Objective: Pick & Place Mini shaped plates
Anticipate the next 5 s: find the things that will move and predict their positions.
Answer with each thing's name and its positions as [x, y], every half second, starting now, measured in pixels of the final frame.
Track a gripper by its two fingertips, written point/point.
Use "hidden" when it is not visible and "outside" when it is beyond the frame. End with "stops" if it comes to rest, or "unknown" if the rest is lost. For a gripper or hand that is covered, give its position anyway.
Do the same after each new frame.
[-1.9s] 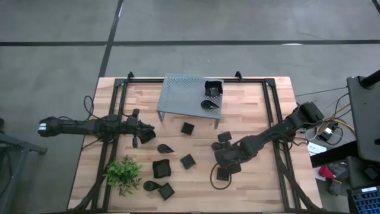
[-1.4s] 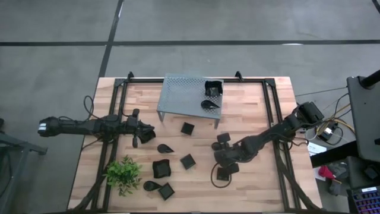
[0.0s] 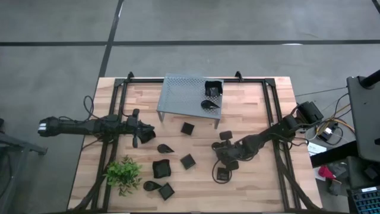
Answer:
black teardrop dish: [220, 147] [220, 147] [219, 146] [215, 144] [211, 130] [208, 117] hidden hidden hidden hidden hidden
robot's right gripper: [219, 153]/[219, 149] [220, 152]/[219, 149] [219, 151]/[219, 151] [216, 151]/[216, 151] [211, 137]/[211, 137] [211, 113]/[211, 113] [210, 108]/[210, 108] [210, 108]/[210, 108] stops

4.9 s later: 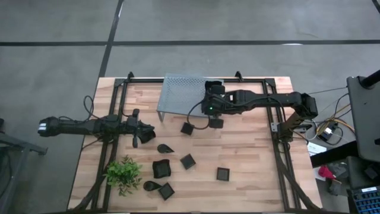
black square dish: [223, 174] [223, 174] [223, 174] [223, 174] [223, 174] [223, 175] [222, 175] [220, 174] [205, 164] [189, 131] [190, 96]
robot's right gripper: [208, 108]/[209, 106] [208, 120]/[208, 120] [219, 153]/[219, 153] [222, 185]/[221, 181] [224, 189]/[223, 183] [223, 187]/[222, 183] [223, 183]/[222, 181] [222, 179]/[222, 179] [208, 169]/[208, 169] [192, 137]/[192, 137] [191, 101]/[191, 101]

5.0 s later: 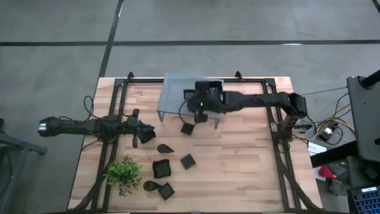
robot's right gripper: [191, 101]/[191, 101] [189, 98]/[189, 98] [189, 100]/[189, 100] [188, 105]/[188, 101] [191, 134]/[189, 130] [198, 166]/[197, 164] [197, 173]/[195, 169] [193, 175]/[191, 170] [190, 171]/[188, 168] [191, 166]/[190, 164] [191, 165]/[191, 165]

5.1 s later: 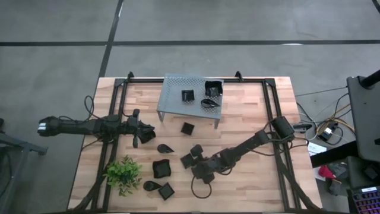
black square dish: [188, 161] [187, 144] [187, 128] [189, 103] [188, 95] stops
robot's right gripper: [191, 165]/[191, 165] [189, 162]/[189, 162] [191, 135]/[191, 135] [192, 107]/[192, 107] [191, 98]/[191, 98] [188, 97]/[188, 97] [190, 97]/[190, 97] [190, 97]/[190, 96] [188, 103]/[188, 98] [189, 96]/[189, 94] [190, 85]/[190, 85]

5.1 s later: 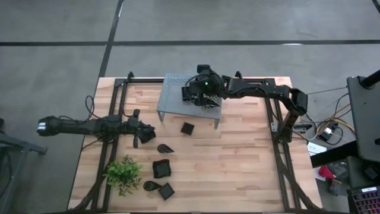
robot's right gripper: [190, 84]/[190, 84] [189, 84]/[189, 84] [189, 82]/[189, 82] [189, 83]/[189, 83] [189, 87]/[189, 87] [187, 86]/[187, 86] [188, 91]/[188, 88] stops

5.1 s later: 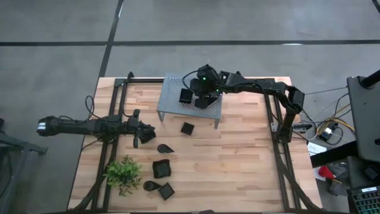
robot's right gripper: [191, 91]/[191, 90] [190, 89]/[190, 89] [189, 91]/[189, 91] [190, 90]/[190, 90] [190, 94]/[190, 94] [186, 103]/[186, 100] [186, 107]/[185, 103] [185, 105]/[184, 102] [184, 104]/[184, 101] stops

